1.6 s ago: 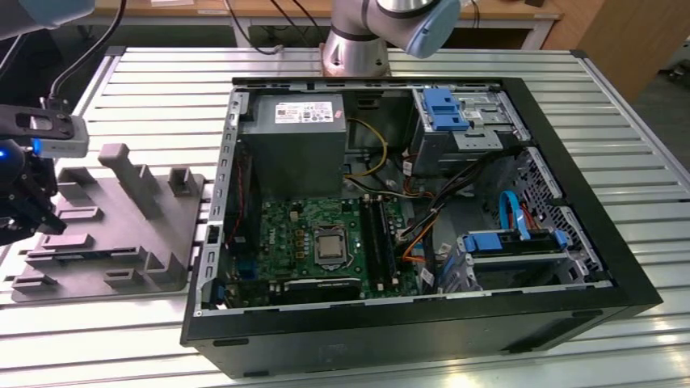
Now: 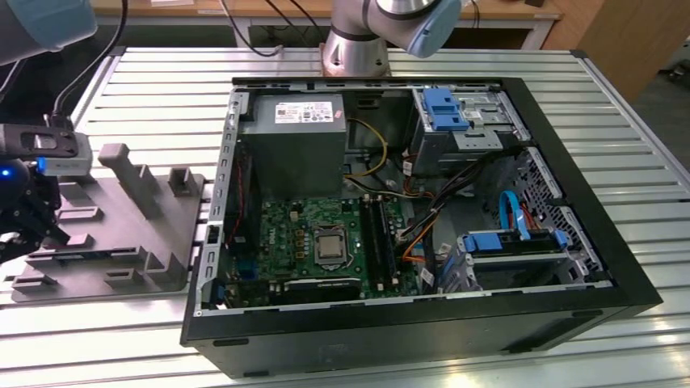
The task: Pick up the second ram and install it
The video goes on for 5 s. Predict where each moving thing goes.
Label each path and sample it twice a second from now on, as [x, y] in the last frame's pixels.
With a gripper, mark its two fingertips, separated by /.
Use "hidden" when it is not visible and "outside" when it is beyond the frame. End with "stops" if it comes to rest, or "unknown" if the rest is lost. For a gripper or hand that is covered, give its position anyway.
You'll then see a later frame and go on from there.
gripper: [68, 250]/[68, 250] [71, 253]/[71, 253] [72, 254]/[72, 254] [72, 254]/[72, 254] [74, 250]/[71, 258] [76, 244]/[68, 263] [76, 246]/[69, 265] stops

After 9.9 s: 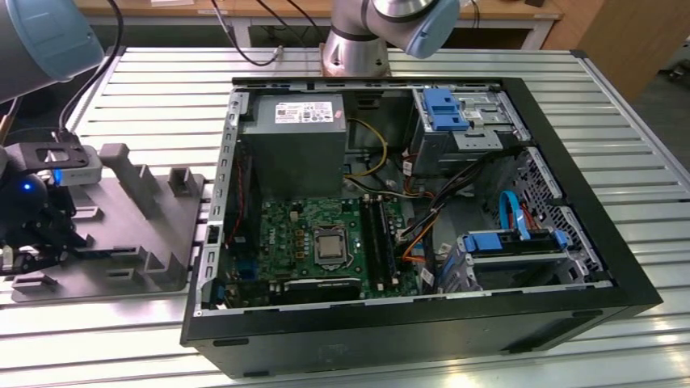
RAM stick: [85, 255] [85, 255] [84, 254] [84, 253] [84, 253] [84, 253] [82, 252] [77, 250] [77, 249] [74, 247] [70, 243]

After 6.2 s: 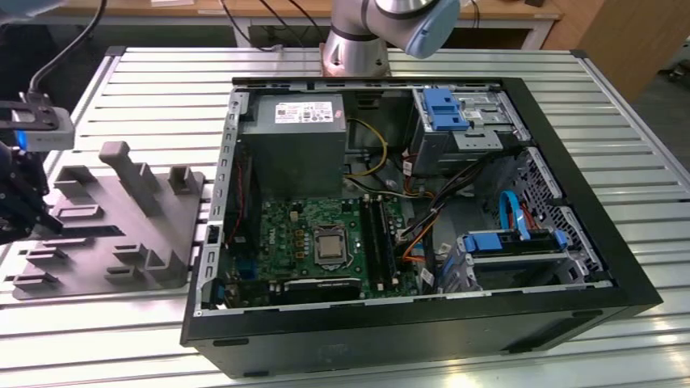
RAM stick: [60, 234] [50, 224] [42, 217] [34, 210] [29, 207] [27, 205] [24, 203] [20, 200] [15, 195] [10, 190] [4, 185]
gripper: [62, 240]/[62, 241] [53, 233]/[52, 234] [42, 224]/[42, 225] [35, 219]/[34, 220] [29, 215]/[29, 216] [28, 213]/[27, 214] [25, 211]/[25, 212] [22, 209]/[22, 210] [15, 203]/[14, 204] [10, 199]/[9, 200] [4, 195]/[4, 196]

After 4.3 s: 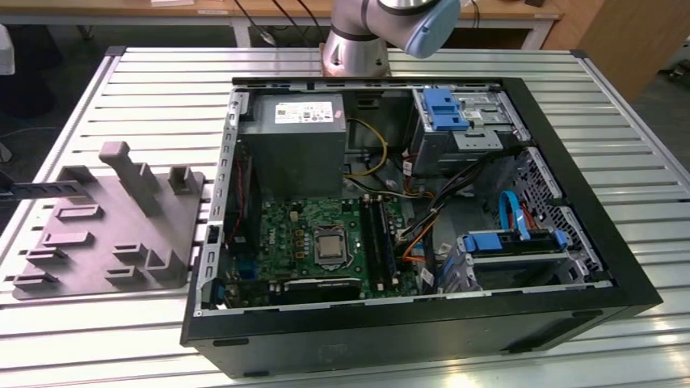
RAM stick: [12, 192] [6, 187] [3, 181] [0, 172] [0, 162] [0, 154] [0, 148] [0, 142] [0, 138] [0, 134] [0, 130]
gripper: [11, 200]/[11, 202] [7, 197]/[6, 198] outside outside outside outside outside outside outside outside outside

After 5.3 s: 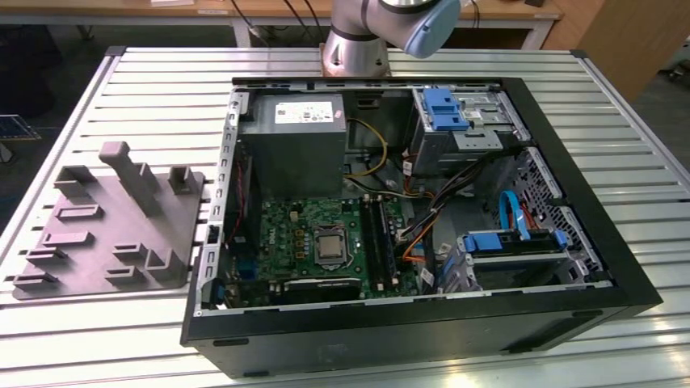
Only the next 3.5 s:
RAM stick: [0, 128] [0, 128] [1, 127] [4, 127] [17, 127] [34, 127] [59, 127] [87, 126]
gripper: outside outside outside outside [5, 138]/[4, 139] [23, 138]/[22, 139] [46, 137]/[45, 138] [72, 136]/[71, 137]

